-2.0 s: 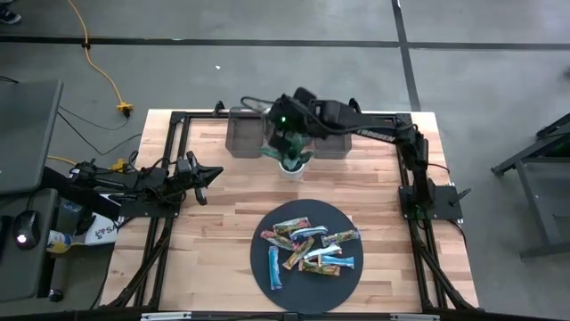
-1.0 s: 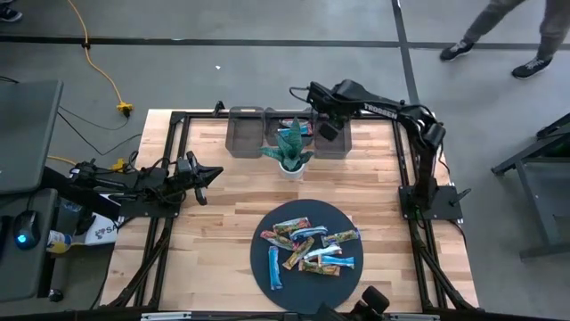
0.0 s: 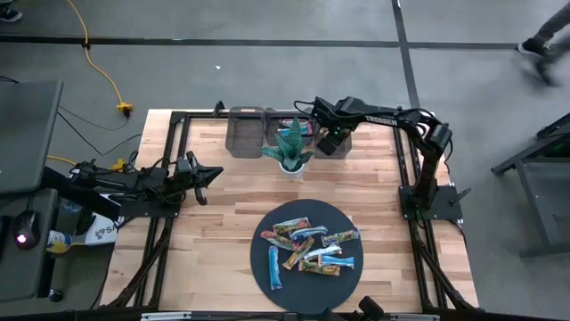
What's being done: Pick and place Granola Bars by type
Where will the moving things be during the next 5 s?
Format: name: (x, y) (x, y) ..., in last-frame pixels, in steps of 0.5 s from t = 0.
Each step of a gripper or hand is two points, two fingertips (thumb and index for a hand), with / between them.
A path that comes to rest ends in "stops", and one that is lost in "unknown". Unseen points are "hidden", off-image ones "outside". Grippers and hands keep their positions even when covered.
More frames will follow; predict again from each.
right gripper: (326, 136)/(336, 141) (327, 129)/(338, 137) (334, 125)/(341, 137) (336, 145)/(341, 159) (332, 194)/(337, 209) (320, 234)/(324, 250) (311, 252)/(314, 267) (313, 260)/(313, 274) (314, 262)/(314, 275) (315, 265)/(314, 276) (316, 268)/(315, 276)

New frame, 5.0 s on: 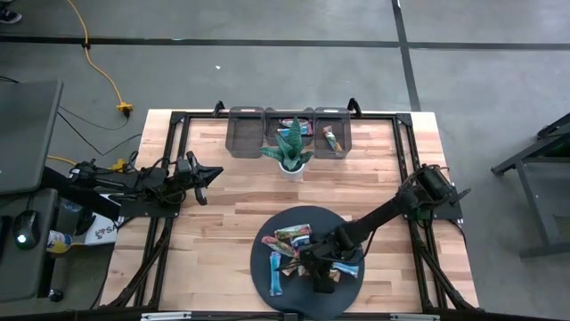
green and orange granola bar: (319, 273) (305, 255) (303, 206) (311, 160) (320, 115) (322, 112) (330, 128) (338, 136) (339, 136) (340, 136) hidden
right gripper: (316, 268)/(315, 276) (306, 251)/(305, 259) (305, 202)/(303, 210) (314, 157)/(311, 165) (323, 112)/(320, 120) (324, 110)/(320, 117) (333, 123)/(327, 128) (344, 127)/(332, 133) (340, 120)/(333, 131) (336, 113)/(334, 128) (329, 139)/(326, 155)

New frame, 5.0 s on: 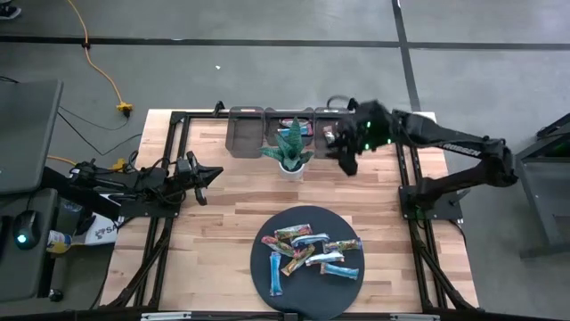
right gripper: (329, 139)/(326, 155) (329, 204)/(331, 217) (327, 209)/(327, 221) (315, 214)/(317, 227) (310, 218)/(313, 231) (308, 221)/(312, 234) (307, 222)/(311, 235) (306, 222)/(310, 235) (304, 220)/(310, 231) (304, 218)/(311, 228) (304, 216)/(311, 225)

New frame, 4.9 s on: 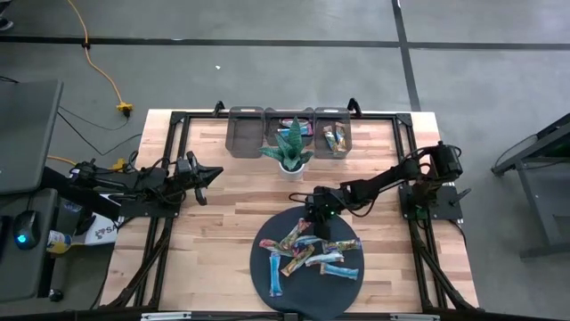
green and red granola bar: (295, 234) (294, 224) (293, 218) (292, 211) (289, 214) (288, 218) stops
round dark tray: (307, 262) (307, 253) (306, 247) stops
green and red granola bar: (278, 248) (278, 238) (279, 232) (279, 232) (277, 233) (273, 235) stops
light blue granola bar: (275, 274) (274, 264) (273, 257) stops
green and orange granola bar: (297, 259) (297, 250) (297, 243) stops
dark blue granola bar: (310, 239) (309, 230) (308, 224) stops
white and blue granola bar: (324, 259) (323, 248) (322, 241) stops
green and purple granola bar: (342, 245) (341, 235) (339, 228) stops
light blue granola bar: (339, 271) (339, 260) (338, 253) stops
right gripper: (305, 218)/(311, 227) (304, 208)/(310, 217) (303, 202)/(309, 211) (300, 193)/(306, 204) (295, 196)/(302, 206) (297, 201)/(304, 211) (297, 203)/(306, 213) (295, 207)/(305, 216) (294, 209)/(304, 218) stops

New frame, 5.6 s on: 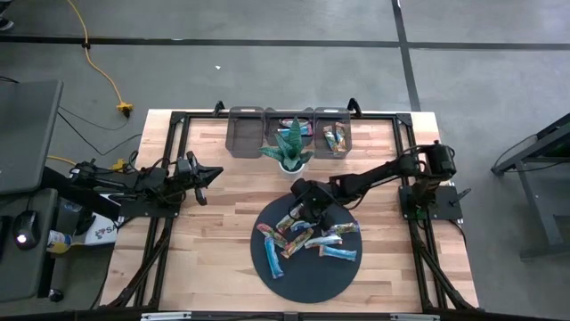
green and red granola bar: (290, 218) (289, 218) (288, 213) (283, 200) (274, 180) (273, 124) (298, 87) (300, 106) (290, 117) (287, 120) (293, 123)
right gripper: (290, 210)/(299, 220) (291, 211)/(297, 219) (293, 207)/(297, 214) (293, 195)/(295, 202) (289, 177)/(290, 184) (289, 128)/(286, 135) (315, 92)/(311, 99) (314, 107)/(311, 113) (304, 117)/(301, 124) (299, 118)/(297, 127) (300, 114)/(296, 129)
human hand: outside outside outside outside outside outside outside (362, 317)/(356, 304) (347, 314)/(339, 297) (340, 312)/(331, 294) (341, 312)/(333, 294)

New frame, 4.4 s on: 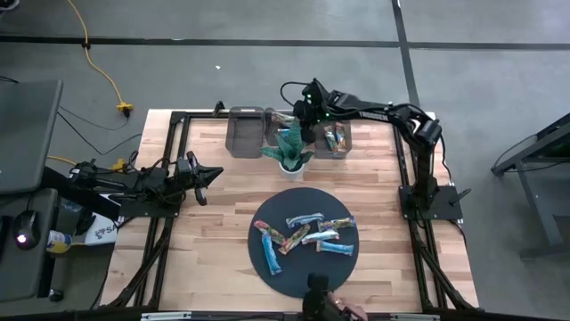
right gripper: (299, 119)/(297, 127) (300, 116)/(297, 130) (298, 109)/(296, 124) (307, 118)/(305, 135) (305, 157)/(305, 173) (301, 203)/(303, 218) (294, 218)/(299, 232) (298, 220)/(305, 234) stops
human hand: (340, 312)/(330, 295) (340, 310)/(331, 292) (343, 318)/(339, 305) outside outside outside outside outside outside outside outside

